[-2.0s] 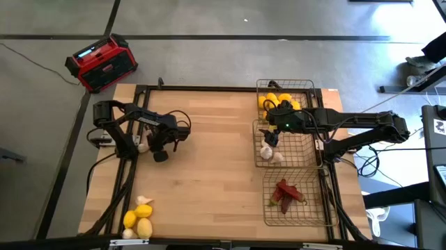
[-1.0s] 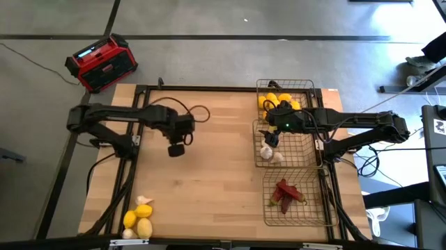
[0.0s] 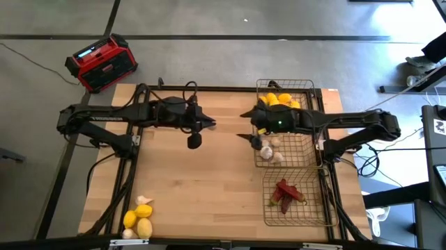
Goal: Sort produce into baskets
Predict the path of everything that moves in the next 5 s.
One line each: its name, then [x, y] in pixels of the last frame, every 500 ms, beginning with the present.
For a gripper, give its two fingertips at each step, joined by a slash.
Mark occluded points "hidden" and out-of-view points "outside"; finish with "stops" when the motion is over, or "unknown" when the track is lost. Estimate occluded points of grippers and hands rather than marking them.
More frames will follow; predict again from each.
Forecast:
pale garlic bulb: [210, 126] [219, 131] [222, 132] [233, 130] [244, 128] hidden hidden hidden hidden hidden hidden
robot's left gripper: [215, 122]/[215, 124] [222, 128]/[222, 129] [225, 129]/[225, 131] [225, 128]/[226, 131] [219, 127]/[219, 137] stops
robot's right gripper: [238, 134]/[241, 116] [221, 140]/[221, 122] [218, 139]/[218, 126] [219, 135]/[219, 130] [229, 131]/[230, 125] [260, 134]/[261, 129] [269, 142]/[270, 137] [279, 148]/[281, 144] [283, 151]/[286, 148] [284, 150]/[286, 146] [281, 150]/[286, 143]

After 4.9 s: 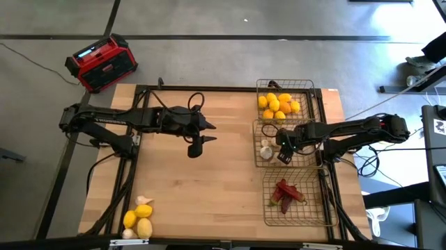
robot's left gripper: [216, 129]/[216, 138] [216, 129]/[216, 138] [214, 133]/[214, 142] [179, 150]/[180, 159] [165, 160]/[166, 168] [156, 174]/[157, 183] [153, 191]/[154, 198] [149, 195]/[149, 202] [150, 197]/[150, 204] [149, 198]/[149, 200] [153, 190]/[153, 190]
robot's right gripper: [282, 151]/[287, 144] [267, 142]/[271, 134] [238, 137]/[240, 127] [231, 137]/[233, 127] stops

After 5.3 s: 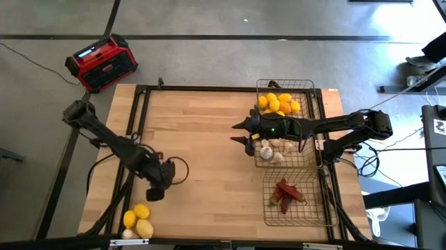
pale garlic bulb: hidden [180, 162] [201, 152] [220, 143] [227, 141] [234, 139] [245, 137] [269, 136] [283, 135] hidden hidden
robot's left gripper: [163, 181]/[163, 182] [186, 161]/[186, 161] [208, 145]/[208, 145] [226, 141]/[226, 142] [230, 143]/[230, 143] [229, 140]/[230, 146] [221, 145]/[222, 152] stops
robot's right gripper: [230, 137]/[232, 127] [228, 147]/[227, 132] [226, 151]/[224, 136] [223, 149]/[222, 135] [221, 149]/[220, 138] [221, 147]/[220, 140] [240, 140]/[240, 133] [271, 140]/[273, 134] [279, 141]/[283, 136] [279, 145]/[283, 140] [277, 148]/[281, 143]

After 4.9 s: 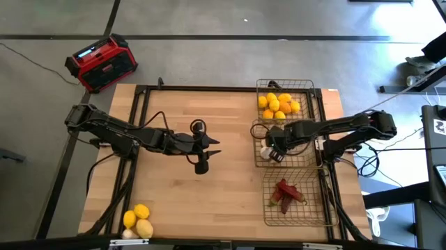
robot's left gripper: [220, 143]/[221, 151] [220, 143]/[221, 151] [220, 143]/[221, 151] [220, 143]/[221, 151] [215, 146]/[215, 154] [198, 155]/[198, 163] [185, 164]/[184, 175] [172, 178]/[170, 190] [156, 194]/[152, 206] [145, 201]/[139, 213] [144, 204]/[138, 215]
robot's right gripper: [278, 147]/[282, 142] [276, 150]/[280, 145] [275, 152]/[278, 147] [275, 153]/[280, 144] [264, 142]/[269, 134] [247, 147]/[250, 137] stops

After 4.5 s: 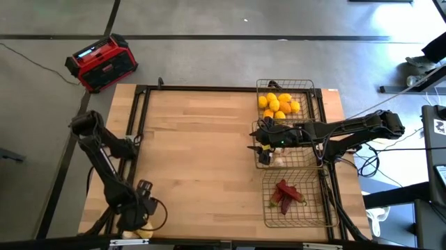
yellow lemon: hidden hidden hidden hidden [192, 143] [200, 136] [210, 131] [216, 132] [218, 131] [219, 131] [241, 114]
robot's left gripper: [145, 201]/[139, 213] [144, 204]/[138, 215] [149, 199]/[146, 207] [170, 171]/[169, 180] [184, 144]/[187, 153] [201, 129]/[205, 138] [212, 127]/[215, 135] [219, 127]/[222, 136] [219, 127]/[223, 136] [215, 129]/[218, 140] [202, 133]/[207, 144]
robot's right gripper: [248, 146]/[250, 135] [248, 146]/[250, 135] [248, 146]/[250, 135] [248, 146]/[250, 135] [240, 144]/[243, 133] [225, 143]/[229, 129] [218, 137]/[223, 125] [216, 134]/[222, 123] [217, 132]/[220, 127] [218, 133]/[221, 127] [239, 117]/[243, 111]

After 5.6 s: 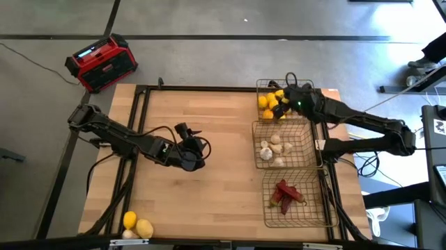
yellow lemon: [280, 94] hidden hidden hidden [285, 95] hidden [288, 99] stops
robot's left gripper: [202, 132]/[207, 143] [202, 131]/[207, 142] [202, 130]/[207, 141] [202, 131]/[207, 141] [202, 130]/[207, 141] [201, 138]/[204, 151] [182, 174]/[180, 186] [176, 183]/[172, 196] [164, 213]/[156, 225] [150, 227]/[141, 237] [151, 222]/[142, 232]
robot's right gripper: [277, 96]/[282, 92] [284, 99]/[290, 96] [285, 111]/[291, 108] [285, 113]/[293, 109] [285, 104]/[295, 98] [266, 108]/[273, 99] [254, 131]/[258, 119] stops

